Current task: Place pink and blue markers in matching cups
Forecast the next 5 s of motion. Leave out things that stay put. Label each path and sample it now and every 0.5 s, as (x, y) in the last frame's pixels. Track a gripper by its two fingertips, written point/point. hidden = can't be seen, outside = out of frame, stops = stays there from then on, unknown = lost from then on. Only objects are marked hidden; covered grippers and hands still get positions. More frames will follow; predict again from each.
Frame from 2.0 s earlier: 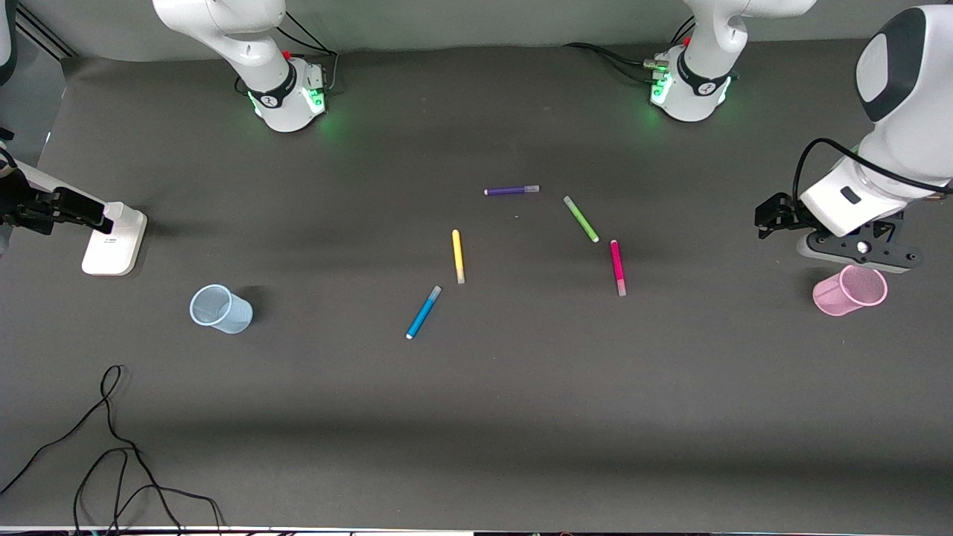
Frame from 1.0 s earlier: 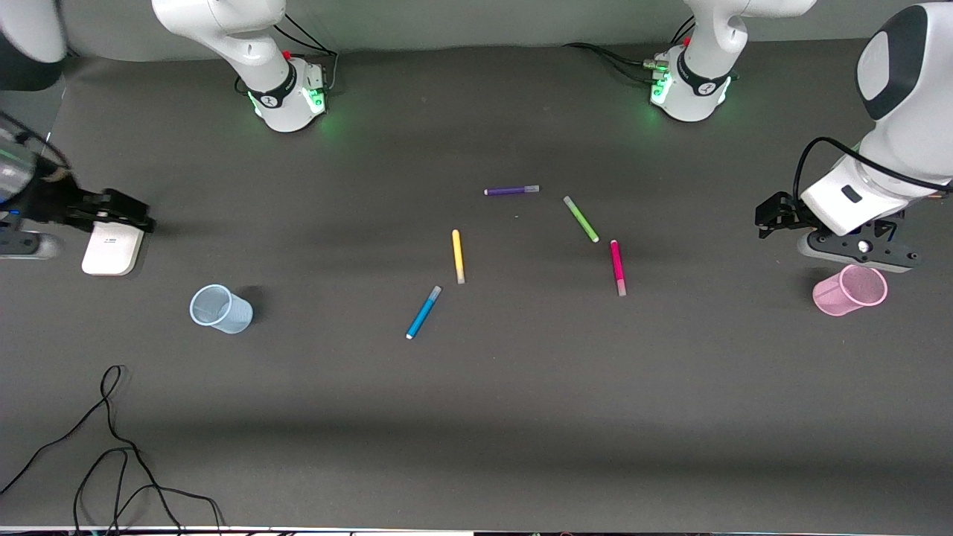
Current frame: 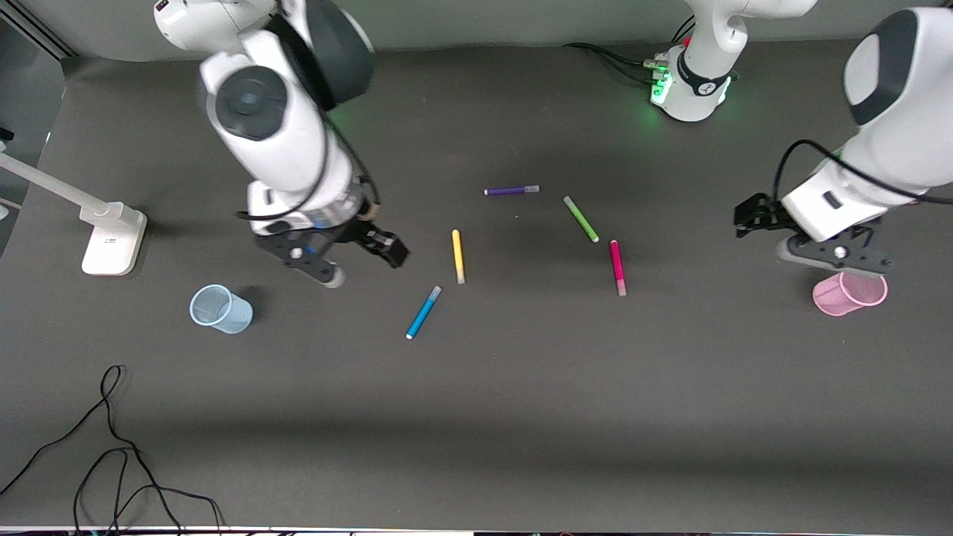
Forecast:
blue marker: (423, 313) (423, 313) (423, 313) (423, 313) (423, 313) (423, 313) (423, 313) (422, 311) (390, 294) (347, 270) (274, 262)
pink marker: (618, 266) (618, 266) (618, 266) (618, 266) (618, 266) (618, 266) (618, 266) (619, 265) (623, 262) (628, 257) (697, 258)
robot's left gripper: (742, 233)/(797, 244) (657, 262)/(705, 274) (624, 272)/(664, 276) (622, 279)/(658, 277) (615, 278)/(649, 276) (603, 281)/(634, 279) (604, 280)/(633, 278) (606, 278)/(635, 276) (616, 278)/(623, 277) (618, 275)/(625, 275) (678, 261)/(686, 261)
robot's right gripper: (351, 239)/(396, 262) (378, 258)/(417, 285) (384, 274)/(418, 299) (397, 287)/(427, 311) (408, 292)/(436, 315) (411, 296)/(438, 317) (421, 305)/(429, 311) (423, 306)/(428, 311) (418, 293)/(423, 298) (375, 264)/(381, 269) (245, 243)/(253, 246)

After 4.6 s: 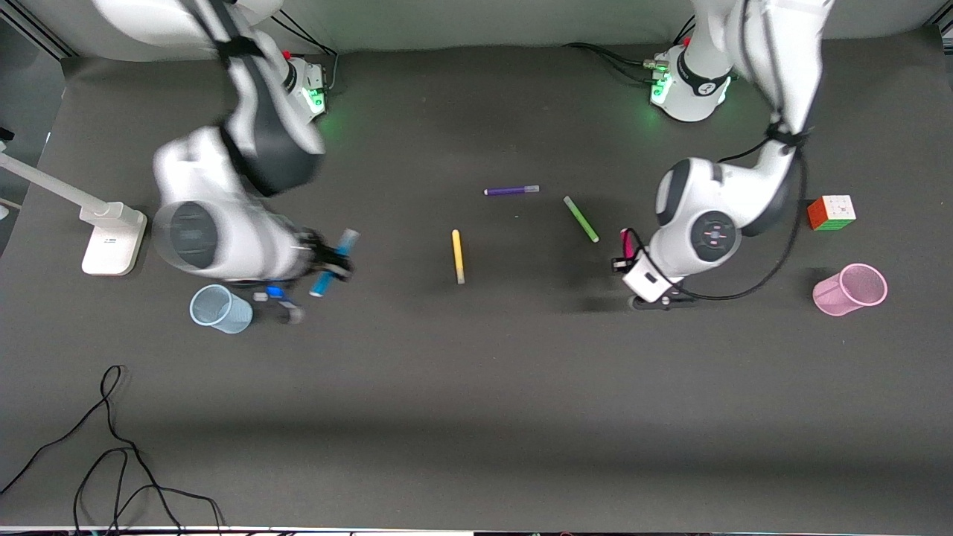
blue marker: (335, 264) (250, 261) (166, 258) (154, 252) (165, 249) (183, 256) (202, 268) (205, 274) (213, 295) (217, 305) (217, 305)
pink marker: (630, 256) (724, 259) (817, 263) (876, 269) (883, 271) (871, 275) (858, 281) (850, 287) stops
robot's left gripper: (625, 270)/(632, 270) (706, 258)/(715, 259) (803, 257)/(812, 262) (880, 266)/(887, 274) (868, 278)/(872, 286) (858, 276)/(862, 284) (850, 277)/(856, 289) (863, 267)/(887, 310) (899, 247)/(932, 294) (884, 209)/(936, 248) (799, 203)/(858, 217)
robot's right gripper: (337, 255)/(345, 260) (202, 247)/(211, 249) (131, 250)/(139, 251) (152, 246)/(160, 247) (165, 238)/(172, 238) (184, 252)/(191, 253) (203, 262)/(210, 263) (202, 269)/(208, 270) (200, 271)/(212, 273) (171, 285)/(207, 289) (101, 270)/(148, 274)

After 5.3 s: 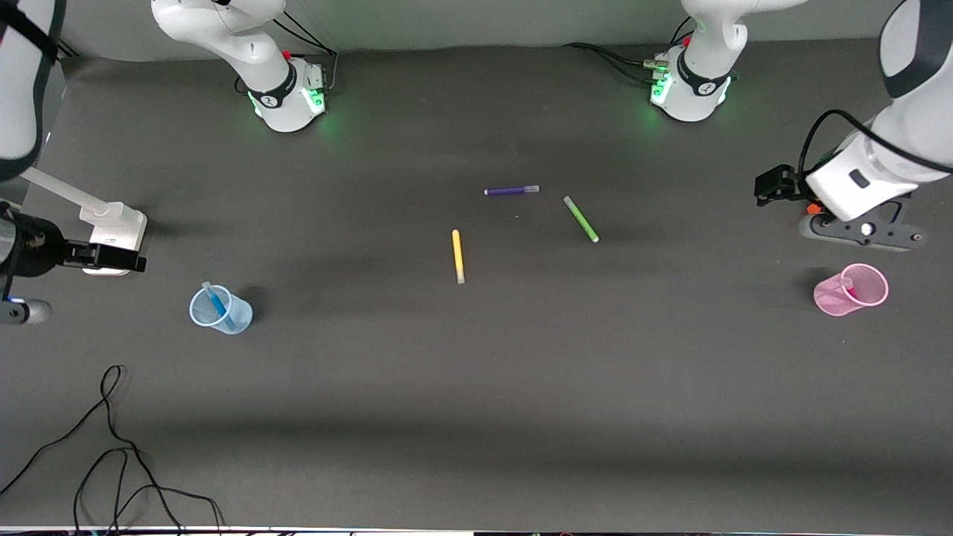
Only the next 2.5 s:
robot's left gripper: (762, 201)/(821, 209) (758, 200)/(817, 208) (759, 200)/(818, 208) (765, 210)/(826, 219) (774, 217)/(835, 227) (780, 218)/(841, 229)
robot's right gripper: (89, 261)/(142, 265) (80, 249)/(130, 254) (63, 232)/(114, 236) (71, 230)/(121, 234) (66, 230)/(118, 234) (60, 229)/(113, 234)

